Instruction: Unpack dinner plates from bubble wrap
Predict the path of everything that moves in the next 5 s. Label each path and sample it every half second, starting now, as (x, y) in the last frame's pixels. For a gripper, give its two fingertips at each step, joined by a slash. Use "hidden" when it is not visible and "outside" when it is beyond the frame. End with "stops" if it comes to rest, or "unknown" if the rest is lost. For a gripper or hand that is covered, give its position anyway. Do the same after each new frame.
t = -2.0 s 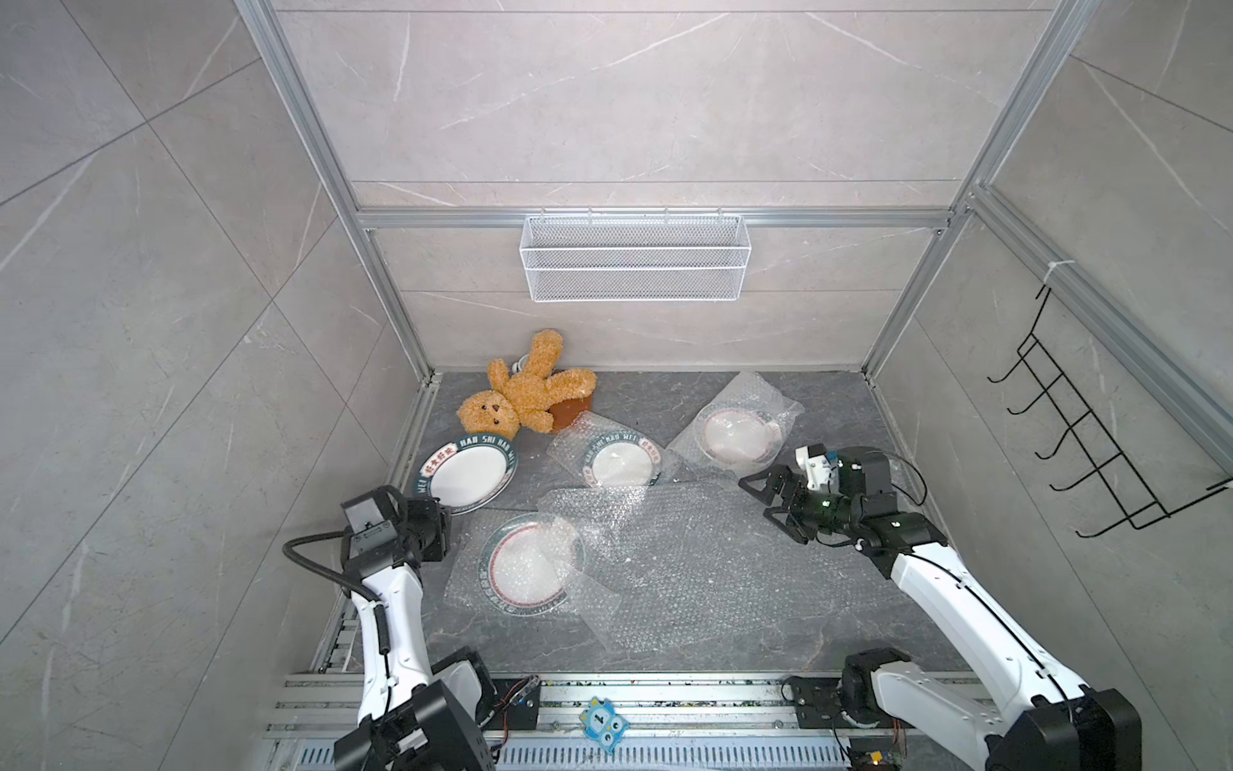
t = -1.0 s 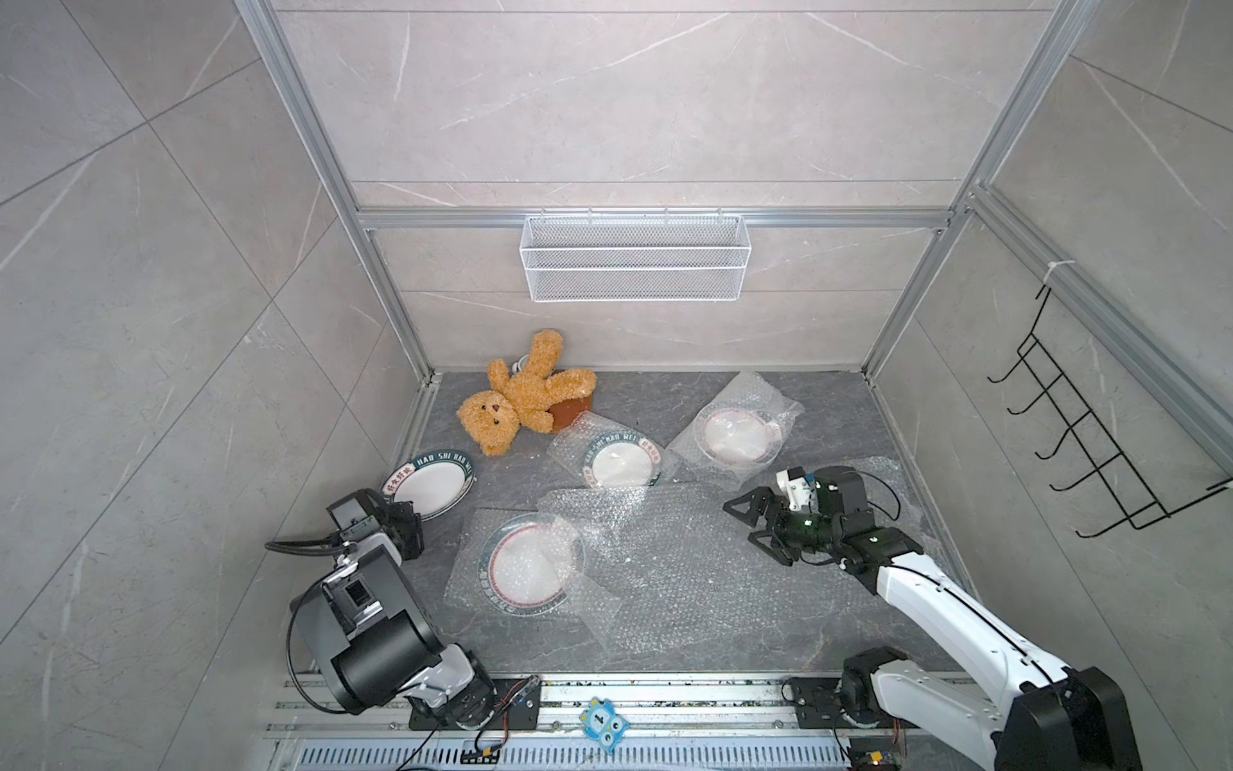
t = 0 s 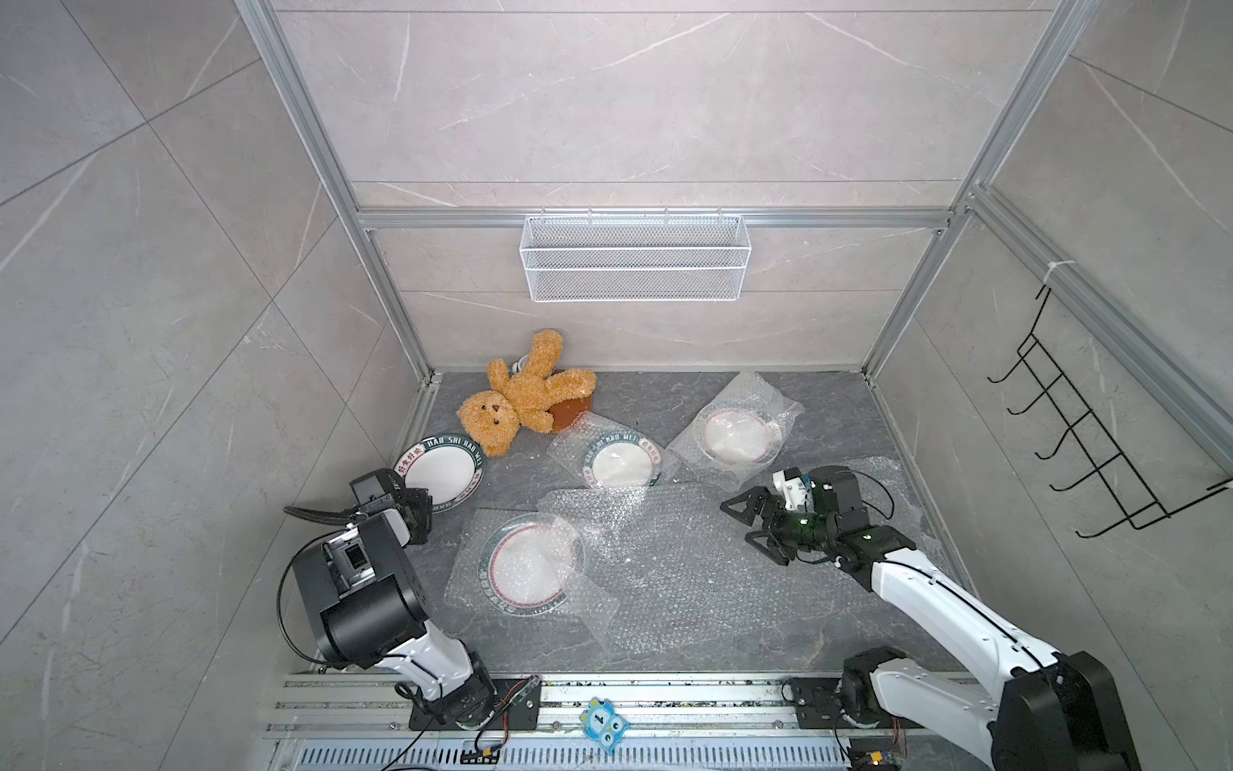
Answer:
plate with red ring: (530, 563) (530, 563) (530, 563) (530, 563) (530, 563) (524, 560) (512, 551) (475, 546) (465, 481) (598, 464) (745, 524)
small bubble wrap sheet: (524, 563) (524, 563) (524, 563) (524, 563) (524, 563) (521, 561) (508, 553) (474, 551) (463, 487) (595, 467) (745, 526)
left gripper: (422, 495)/(426, 505) (429, 491)/(449, 499) (435, 486)/(472, 493) (492, 556)/(509, 568) (516, 572)/(524, 586) (515, 581)/(518, 594) (495, 568)/(498, 581) (450, 552)/(451, 564) (432, 499)/(435, 511) (548, 472)/(551, 484) (699, 501)/(701, 513)
right gripper: (721, 507)/(746, 538) (720, 503)/(747, 533) (719, 499)/(747, 528) (714, 499)/(741, 527) (703, 511)/(732, 536) (700, 513)/(731, 538) (701, 516)/(732, 539) (703, 512)/(734, 537) (708, 495)/(740, 520) (753, 470)/(783, 501) (796, 469)/(825, 506)

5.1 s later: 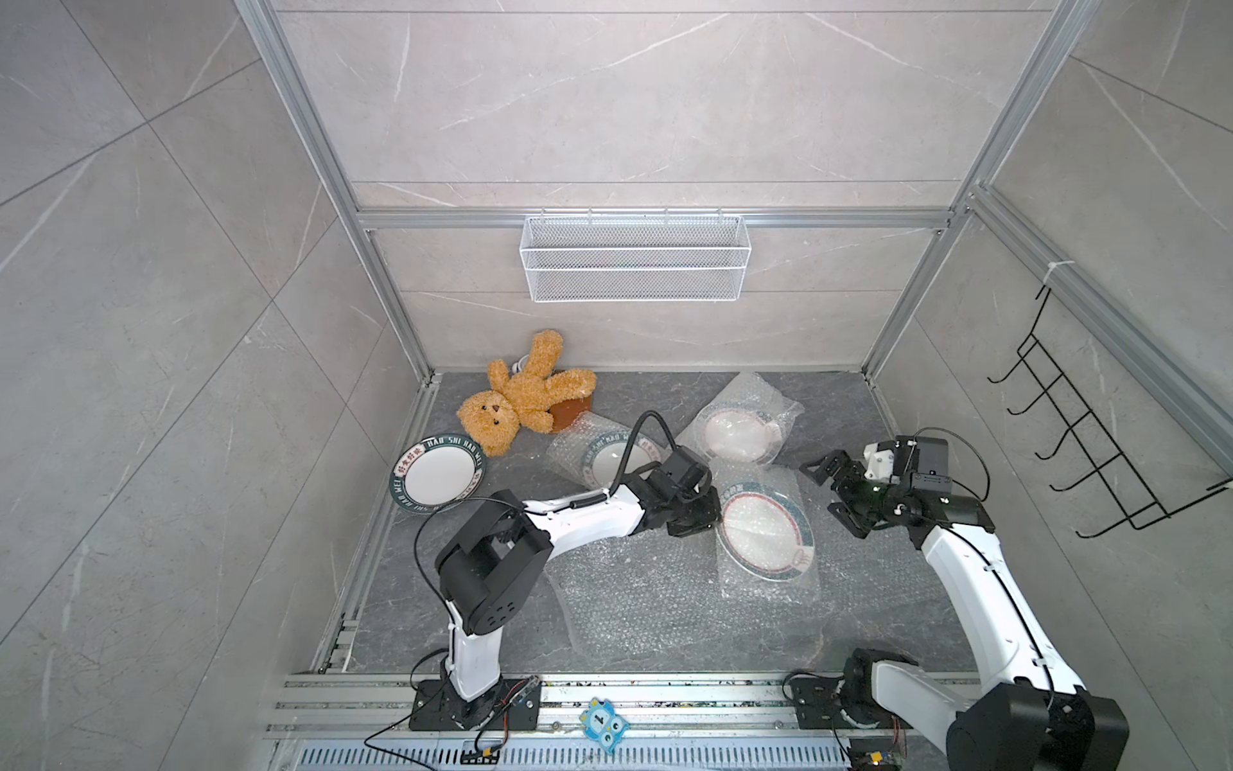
left gripper: (719, 505)/(721, 517) (726, 513)/(726, 524) (705, 506)/(713, 531) (643, 495)/(656, 521) (605, 506)/(620, 529) (581, 530)/(593, 548) (563, 502)/(575, 521) (553, 459)/(566, 479) (583, 435)/(587, 457) (595, 423)/(596, 448) (605, 426)/(606, 450)
right gripper: (801, 468)/(830, 507) (798, 482)/(828, 520) (796, 482)/(826, 520) (818, 491)/(845, 532) (833, 504)/(858, 548) (834, 515)/(859, 563) (838, 512)/(862, 560) (835, 499)/(857, 544) (785, 455)/(801, 493) (761, 438)/(785, 474) (756, 439)/(778, 474)

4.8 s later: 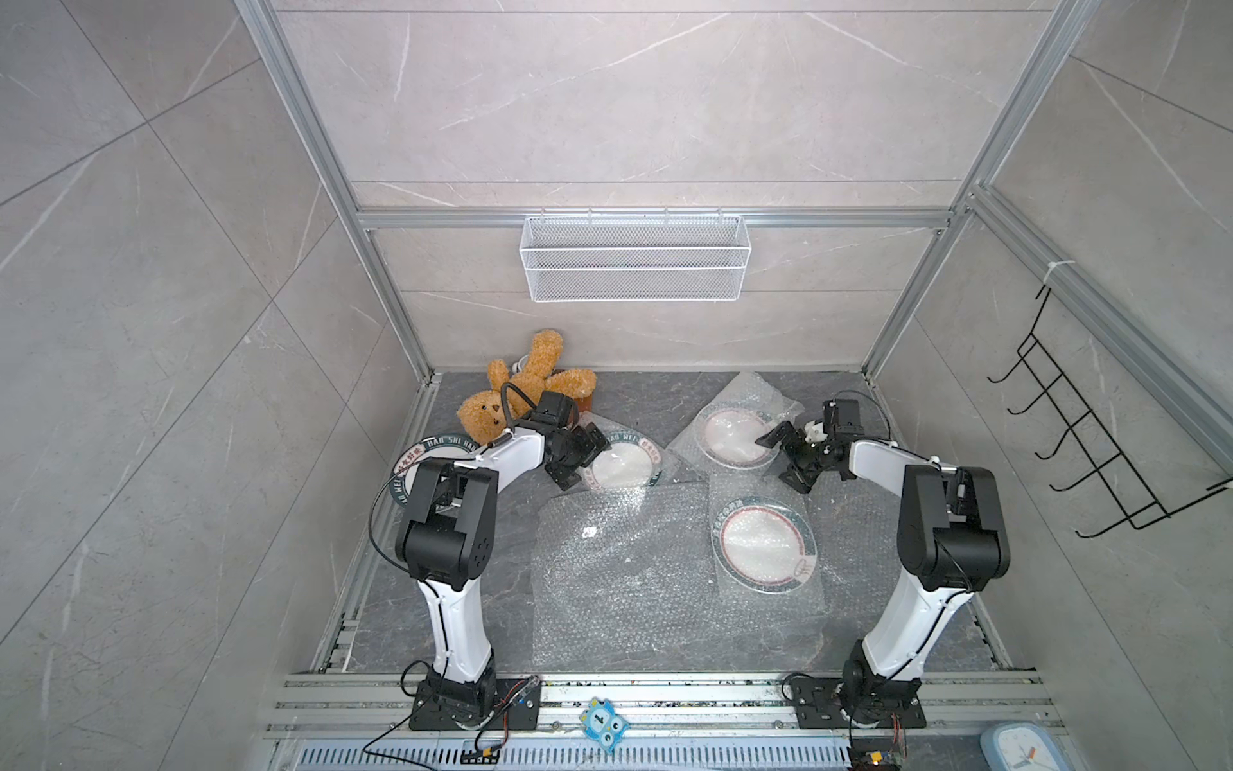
plate with red ring: (763, 544) (763, 544) (763, 544) (763, 544) (763, 544) (763, 544) (763, 544) (763, 544) (743, 545) stops
small bubble wrap sheet: (763, 542) (763, 542) (763, 542) (763, 542) (763, 542) (763, 542) (763, 542) (763, 542) (743, 543) stops
bubble-wrapped green-rimmed plate: (620, 461) (632, 453) (642, 443) stops
large bubble wrap sheet: (672, 572) (672, 572) (672, 572) (672, 572) (672, 572) (672, 572) (672, 572) (674, 568) (654, 561) (638, 557) (638, 557)
left gripper: (601, 430)/(601, 455) (614, 417)/(616, 439) (620, 388)/(625, 408) (604, 377)/(611, 398) (596, 429)/(604, 447) (578, 479)/(587, 496) (560, 528)/(570, 545) (554, 541)/(560, 555) (531, 525)/(534, 537) (544, 511)/(549, 523) (620, 498)/(627, 516)
right gripper: (757, 441)/(780, 476) (753, 434)/(773, 470) (747, 412)/(763, 454) (755, 400)/(772, 443) (786, 385)/(804, 423) (782, 429)/(806, 467) (779, 473)/(809, 512) (777, 485)/(808, 522) (779, 493)/(812, 532) (777, 504)/(812, 539) (765, 513)/(799, 544)

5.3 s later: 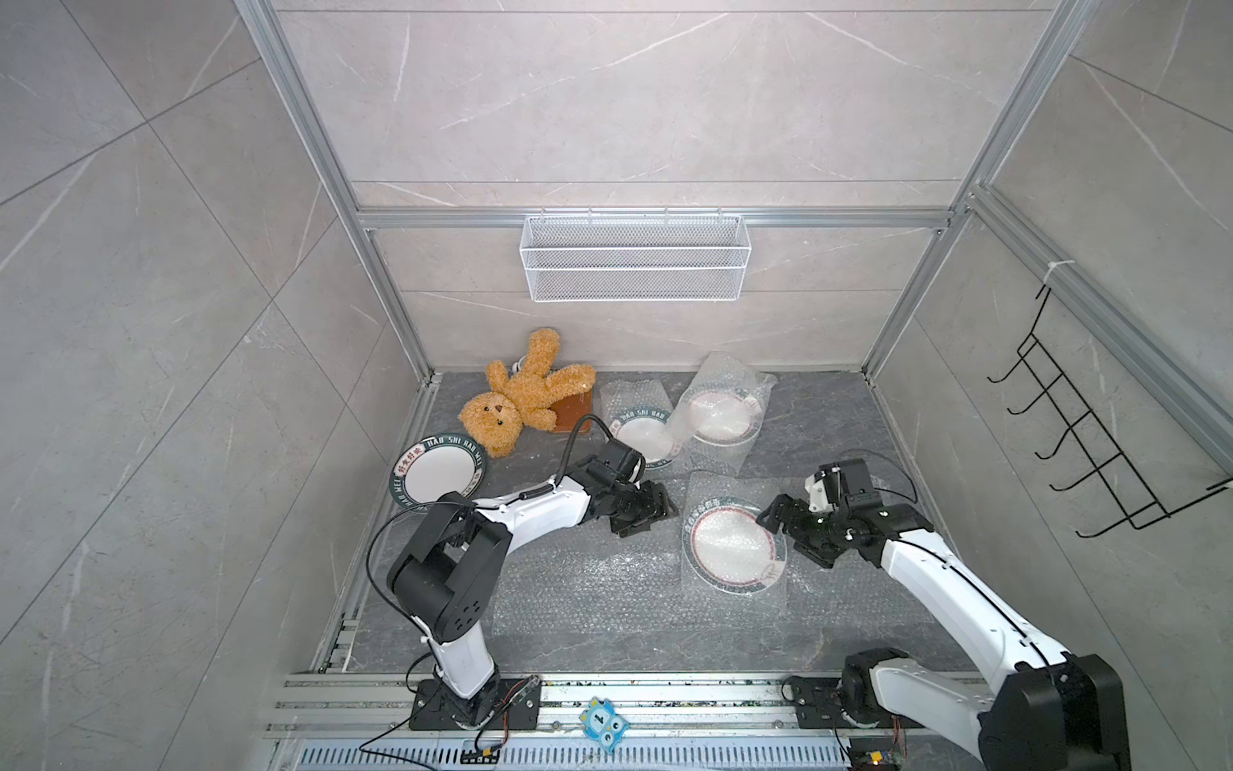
plate with red ring: (734, 545) (734, 545) (734, 545) (736, 545) (741, 544) (740, 533) (703, 525) (668, 524) (678, 520) (690, 528) (703, 538)
small bubble wrap sheet: (734, 544) (734, 544) (734, 544) (736, 544) (741, 543) (742, 534) (704, 524) (669, 522) (680, 517) (692, 524) (705, 534)
left gripper: (665, 490)/(674, 513) (621, 500)/(634, 521) (605, 508)/(622, 528) (601, 511)/(618, 530) (601, 510)/(618, 530) (601, 509)/(618, 528) (601, 509)/(618, 528) (601, 509)/(618, 528) (601, 509)/(617, 527) (620, 508)/(633, 529) (644, 508)/(654, 532)
right gripper: (757, 518)/(792, 547) (677, 507)/(682, 539) (665, 521)/(678, 546) (666, 532)/(682, 550) (673, 536)/(684, 549) (695, 522)/(704, 534) (681, 502)/(688, 516) (662, 485)/(665, 498) (687, 481)/(692, 491) (708, 488)/(710, 501) (728, 495)/(727, 513)

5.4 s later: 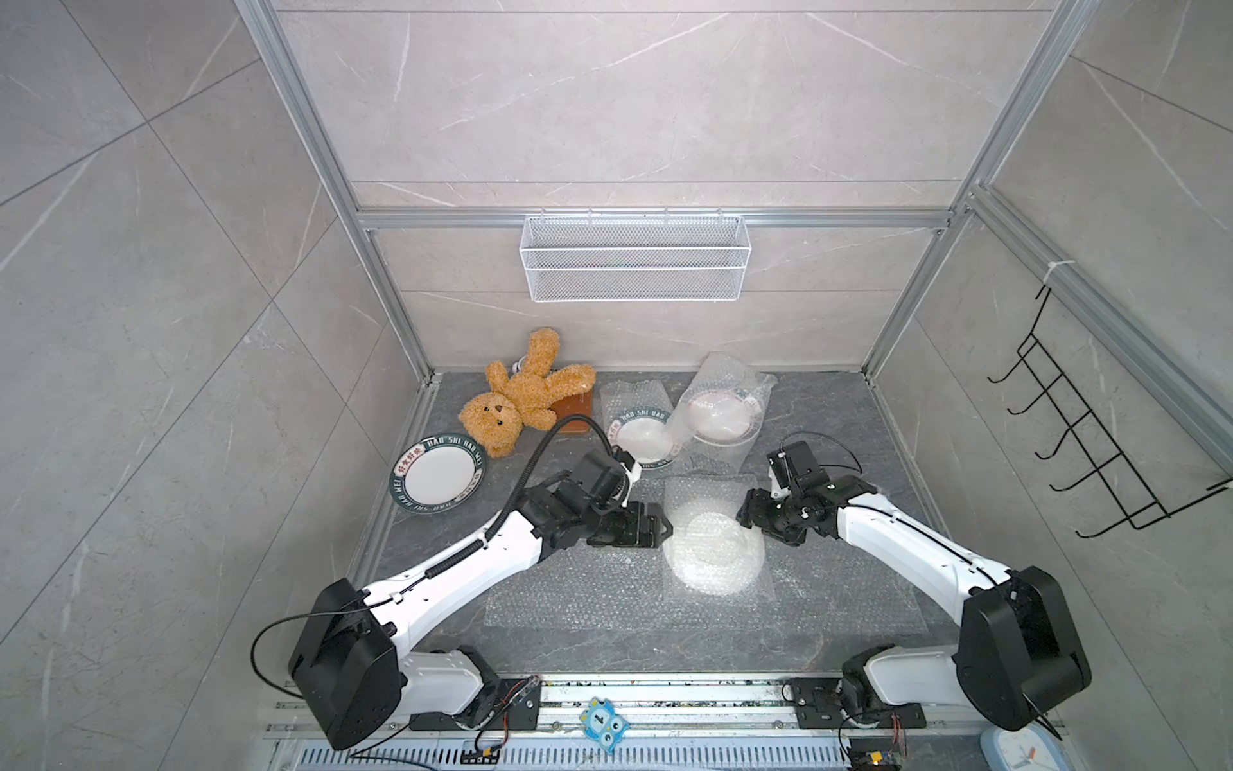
left gripper: (663, 507)/(670, 534) (744, 569)/(728, 598) (763, 590)/(746, 613) (763, 578)/(746, 597) (762, 574)/(749, 589) (761, 572)/(749, 586) (759, 569)/(747, 582) (757, 567)/(746, 580) (753, 574)/(742, 592) (750, 568)/(740, 583) (749, 561)/(739, 574)
right gripper: (744, 501)/(740, 522) (765, 518)/(763, 532) (782, 569)/(792, 586) (774, 568)/(782, 583) (769, 566)/(776, 581) (765, 565)/(773, 578) (761, 565)/(771, 578) (759, 565)/(769, 578) (757, 563)/(767, 576) stops

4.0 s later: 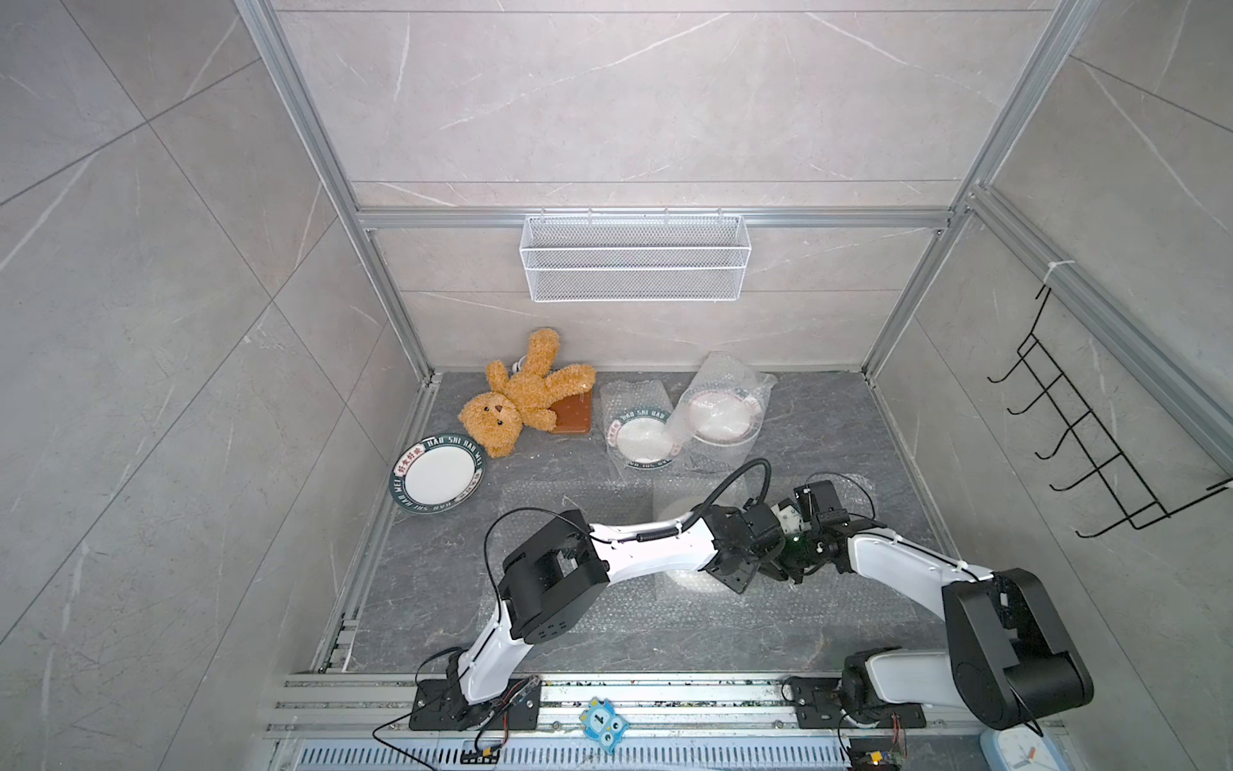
small bubble wrap sheet: (705, 540) (705, 540) (705, 540) (703, 538) (701, 534) (698, 533) (688, 536) (665, 542) stops
left gripper: (753, 574)/(742, 592) (750, 568)/(740, 583) (749, 561)/(739, 574) (748, 553)/(738, 566) (745, 543)/(734, 556) (708, 541)/(698, 552) (641, 542)/(636, 555) (569, 524)/(573, 541) (607, 492)/(617, 517) (621, 528)/(630, 549) (614, 537)/(623, 560)
right gripper: (757, 563)/(767, 576) (753, 562)/(762, 575) (748, 561)/(759, 574) (747, 555)/(758, 568) (746, 549)/(756, 562) (746, 544)/(757, 558) (749, 537)/(762, 553) (753, 529)/(765, 547) (743, 523)/(739, 544) (693, 530)/(693, 565) (654, 551)/(659, 583)

